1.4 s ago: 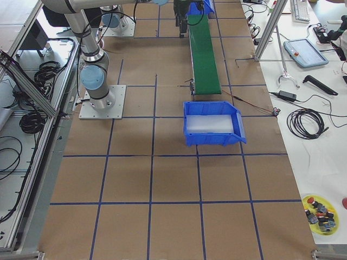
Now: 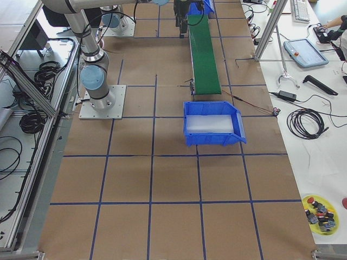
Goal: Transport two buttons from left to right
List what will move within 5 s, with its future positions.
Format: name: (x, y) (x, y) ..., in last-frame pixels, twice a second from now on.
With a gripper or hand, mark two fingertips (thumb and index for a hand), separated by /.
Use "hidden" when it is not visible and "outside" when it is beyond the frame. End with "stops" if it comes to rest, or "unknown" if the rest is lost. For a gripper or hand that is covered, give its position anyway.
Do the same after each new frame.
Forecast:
robot's left gripper: outside outside outside outside outside outside outside outside/(183, 4) (183, 3)/(183, 9) (184, 3)/(183, 8) (184, 6)/(184, 8)

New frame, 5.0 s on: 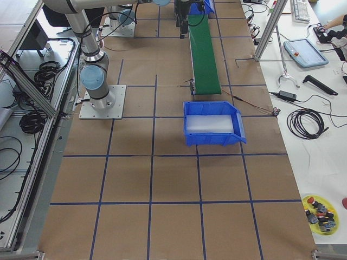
robot's left gripper: (184, 6)/(184, 8) (185, 4)/(185, 7) outside outside outside (197, 3)/(198, 6) (196, 15)/(197, 18) (198, 18)/(199, 20) (201, 9)/(203, 15) outside/(201, 2) outside

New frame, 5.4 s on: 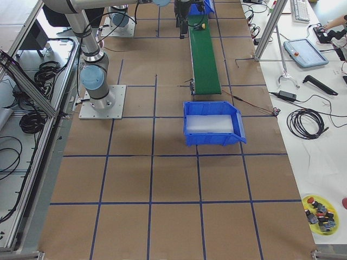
yellow-capped push button: (200, 27) (200, 28) (200, 30) (200, 32) (200, 34) (201, 36) (201, 37) (201, 39) (201, 41) (202, 43) (202, 45)
robot's left gripper: outside outside outside outside (197, 0)/(197, 6) (194, 3)/(195, 9) (194, 5)/(194, 8) (195, 3)/(195, 6) outside outside outside

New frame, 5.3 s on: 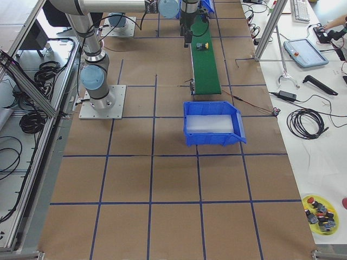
yellow-capped push button: (202, 46) (202, 48) (203, 50) (203, 52) (204, 54) (204, 56) (204, 58) (204, 60) (205, 62) (205, 64) (206, 67)
robot's left gripper: outside (198, 4)/(198, 6) (197, 12)/(197, 15) (197, 15)/(197, 17) (197, 15)/(197, 18) (200, 10)/(199, 16) (201, 4)/(200, 10) (200, 1)/(199, 7) outside/(194, 2) outside outside
robot's right gripper: (182, 36)/(185, 46) (185, 39)/(189, 50) (190, 44)/(194, 55) (194, 48)/(198, 58) (199, 50)/(202, 61) (201, 53)/(204, 63) (204, 56)/(208, 67) (205, 56)/(208, 67) (206, 52)/(208, 64) (207, 53)/(207, 65) (206, 59)/(206, 71)

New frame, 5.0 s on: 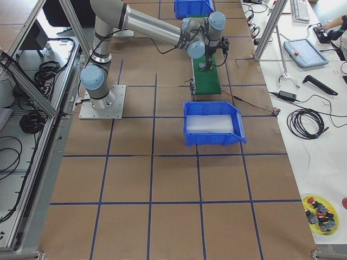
yellow-capped push button: (205, 67) (206, 69) (207, 71) (209, 72) (211, 74) (210, 92) (209, 106) (207, 113) (205, 118) (203, 123) (202, 125)
operator's hand: (325, 29)/(322, 29) (325, 29)/(322, 29) (326, 29)/(323, 29) (329, 30)/(325, 30) (331, 30)/(328, 31) (330, 30)/(327, 31) (331, 30)/(327, 31) (331, 30)/(328, 31) (330, 30)/(327, 31) stops
robot's right gripper: (206, 59)/(206, 70) (204, 64)/(205, 75) (204, 66)/(204, 77) (204, 73)/(204, 78) (207, 75)/(208, 79) (209, 91)/(209, 97) (205, 105)/(206, 112) (204, 114)/(204, 120) (201, 121)/(201, 127) (198, 122)/(199, 129) (200, 115)/(202, 129)

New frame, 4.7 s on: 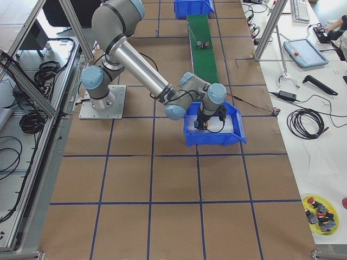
red-capped push button: (203, 45) hidden hidden hidden hidden (204, 56) (205, 58) (205, 61) (206, 63) (206, 65) (206, 67)
robot's right gripper: (198, 120)/(199, 130) (202, 111)/(203, 126) (204, 92)/(206, 107) (207, 62)/(208, 75) (207, 54)/(208, 65) (205, 53)/(205, 62) (204, 51)/(204, 61) (204, 49)/(203, 60) (203, 51)/(202, 61) (202, 51)/(202, 63) (204, 57)/(203, 69)

